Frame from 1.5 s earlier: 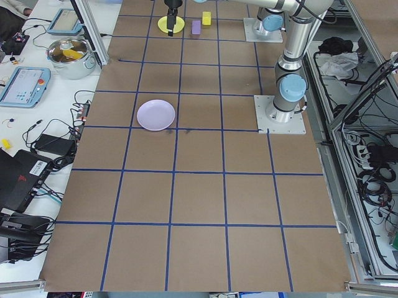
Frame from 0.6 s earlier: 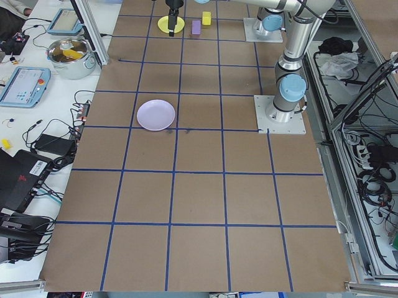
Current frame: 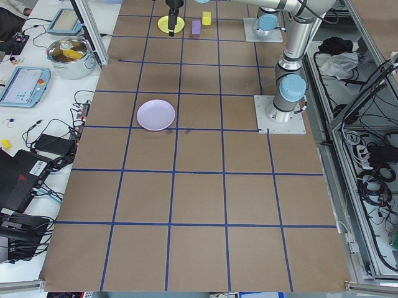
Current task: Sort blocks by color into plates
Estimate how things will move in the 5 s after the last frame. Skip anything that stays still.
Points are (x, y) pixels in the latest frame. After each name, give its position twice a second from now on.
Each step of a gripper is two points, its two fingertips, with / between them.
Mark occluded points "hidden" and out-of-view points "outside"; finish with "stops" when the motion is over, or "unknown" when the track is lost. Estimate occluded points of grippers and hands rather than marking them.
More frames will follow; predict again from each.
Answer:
yellow block: (206, 18) (206, 18) (206, 18) (206, 18) (203, 15) (198, 11) (192, 6) (182, 12) (172, 19) (168, 21) (168, 21)
right gripper: outside outside (207, 12)/(206, 5) (206, 17)/(205, 9) (202, 17)/(202, 11) (197, 13)/(197, 7) (192, 8)/(192, 3) (181, 12)/(182, 6) (171, 17)/(171, 10) (173, 21)/(174, 14) (183, 25)/(184, 18)

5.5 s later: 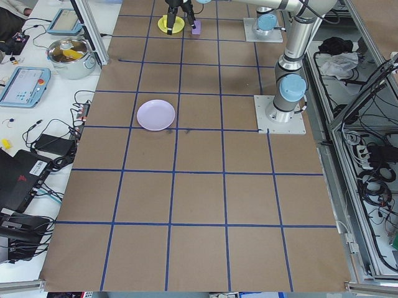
purple block: (197, 27) (194, 25) (192, 27) (193, 42) (194, 57) (193, 69) (192, 74) stops
left gripper: (169, 35)/(170, 33) (170, 34)/(170, 33) (170, 34)/(170, 33) (170, 35)/(170, 34) (171, 36)/(171, 35) (171, 37)/(171, 35) (175, 40)/(175, 38) (181, 44)/(181, 42) (185, 49)/(187, 45) (187, 57)/(190, 49) (189, 64)/(193, 53)
right gripper: (194, 29)/(194, 23) (192, 27)/(192, 22) (191, 30)/(191, 25) (192, 46)/(193, 40) (193, 61)/(194, 55) (192, 62)/(193, 54) outside outside outside outside outside

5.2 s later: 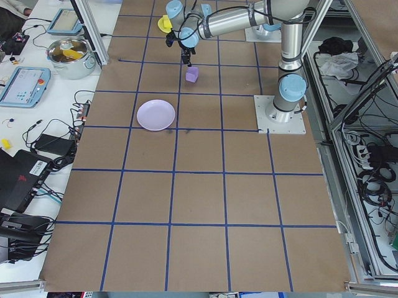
purple block: (192, 74) (192, 74) (192, 74) (192, 74) (192, 74) (191, 73) (189, 71) (186, 68) (174, 73) (161, 85) (156, 96)
left gripper: (189, 66)/(194, 54) (189, 72)/(194, 60) (189, 76)/(193, 65) (189, 77)/(193, 67) (190, 78)/(193, 70) (190, 78)/(192, 71) (187, 75)/(190, 68) (185, 72)/(187, 65) (173, 77)/(175, 70) (160, 89)/(163, 82) (155, 100)/(158, 93)

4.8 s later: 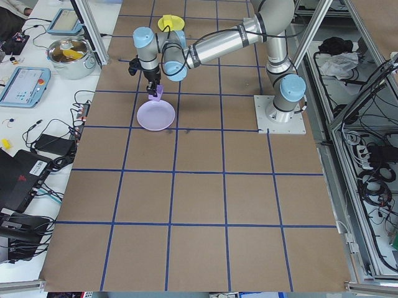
purple block: (155, 92) (156, 101) (157, 108) (157, 111) stops
left gripper: (154, 97)/(157, 90) (155, 105)/(158, 98) (155, 111)/(159, 104) (155, 114)/(160, 104) (152, 113)/(158, 101) (151, 95)/(156, 85) (162, 63)/(163, 59) (170, 45)/(170, 43) (176, 34)/(176, 32) (180, 29)/(180, 27) (180, 30)/(180, 29)

